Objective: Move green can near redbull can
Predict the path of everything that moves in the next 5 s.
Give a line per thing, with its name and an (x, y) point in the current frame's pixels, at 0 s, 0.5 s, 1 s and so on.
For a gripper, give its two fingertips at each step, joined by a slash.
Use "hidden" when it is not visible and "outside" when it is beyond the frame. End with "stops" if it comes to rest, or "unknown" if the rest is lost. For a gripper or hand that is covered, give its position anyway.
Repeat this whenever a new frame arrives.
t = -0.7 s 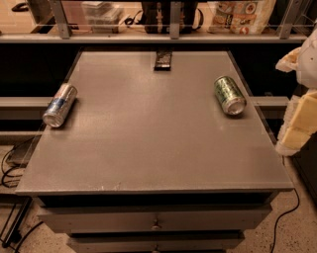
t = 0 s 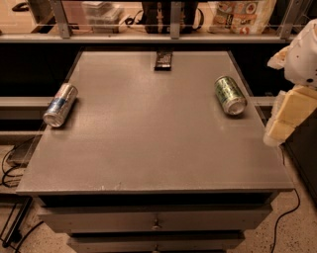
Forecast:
green can: (230, 95) (230, 95) (230, 95) (230, 95) (230, 95) (230, 95) (227, 98) (224, 98) (223, 92) (219, 77) (207, 70)
robot gripper: (270, 142)/(269, 64) (255, 127)/(262, 60) (245, 118)/(259, 57) (238, 111)/(258, 55) (224, 107)/(248, 59) (209, 106)/(235, 65) (208, 107)/(225, 78) (209, 106)/(219, 88) (209, 99)/(219, 81) (205, 86)/(215, 67) (194, 80)/(204, 60)

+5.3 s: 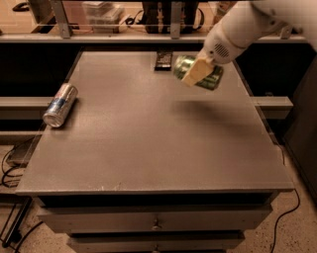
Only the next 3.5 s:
green can: (198, 73) (170, 80) (154, 83) (134, 86) (111, 89) (95, 91) (92, 96) (94, 101)
robot gripper: (186, 84)/(195, 63) (160, 92)/(169, 70) (145, 95)/(153, 72) (126, 98)/(132, 76) (104, 101)/(110, 79) (87, 102)/(94, 79) (81, 109)/(89, 74) (81, 115)/(90, 68)

